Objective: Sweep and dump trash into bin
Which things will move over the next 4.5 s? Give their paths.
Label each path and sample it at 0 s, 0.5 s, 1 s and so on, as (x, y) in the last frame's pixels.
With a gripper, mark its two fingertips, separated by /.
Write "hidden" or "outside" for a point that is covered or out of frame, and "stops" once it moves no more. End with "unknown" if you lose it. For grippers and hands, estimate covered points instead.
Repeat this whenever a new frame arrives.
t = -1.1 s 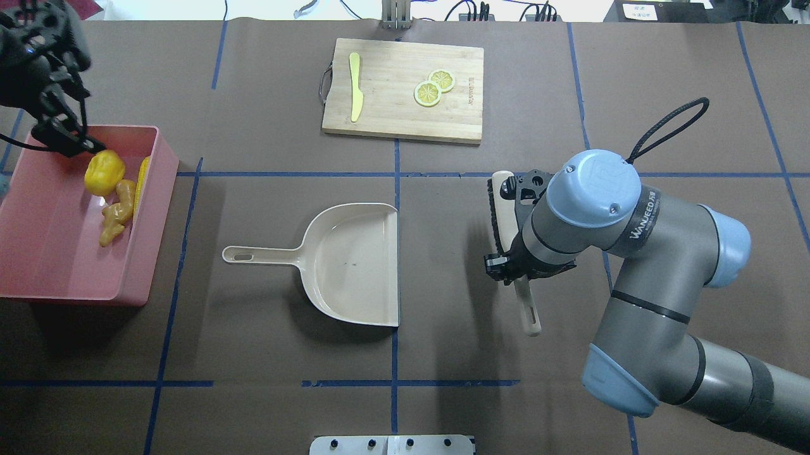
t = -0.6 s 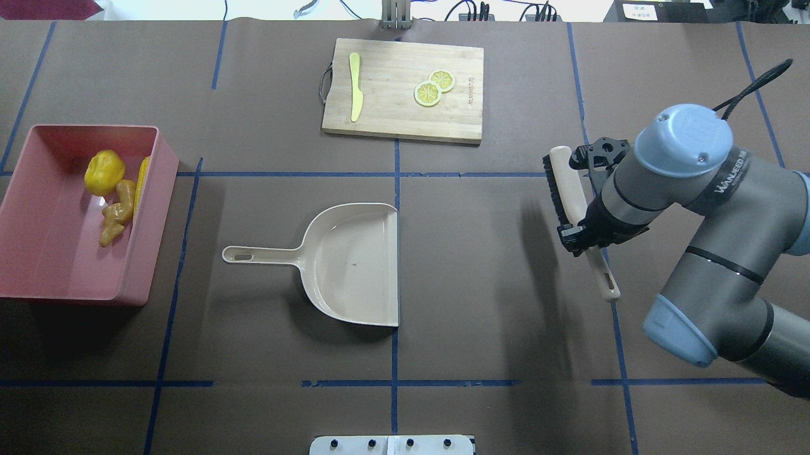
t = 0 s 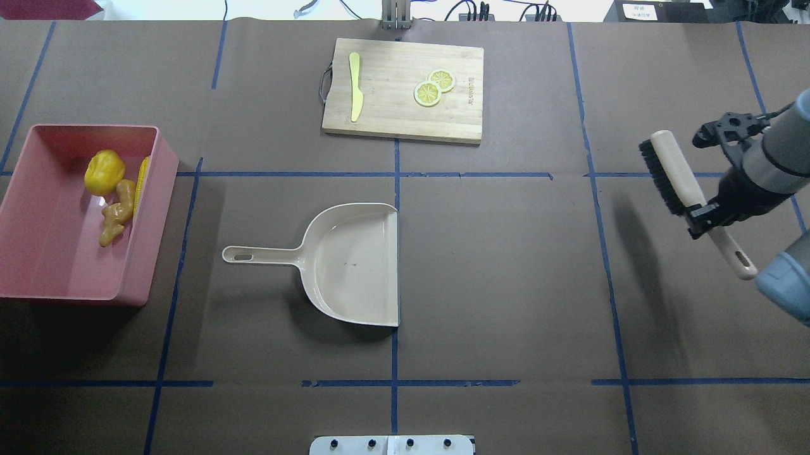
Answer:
white hand brush with black bristles: (692, 197) (745, 214) (774, 239) (767, 249) stops
robot's right gripper: (686, 234)/(699, 230) (764, 262)/(777, 259) (770, 273)/(784, 272) (766, 283)/(780, 282) (756, 268)/(796, 266) outside outside outside outside outside

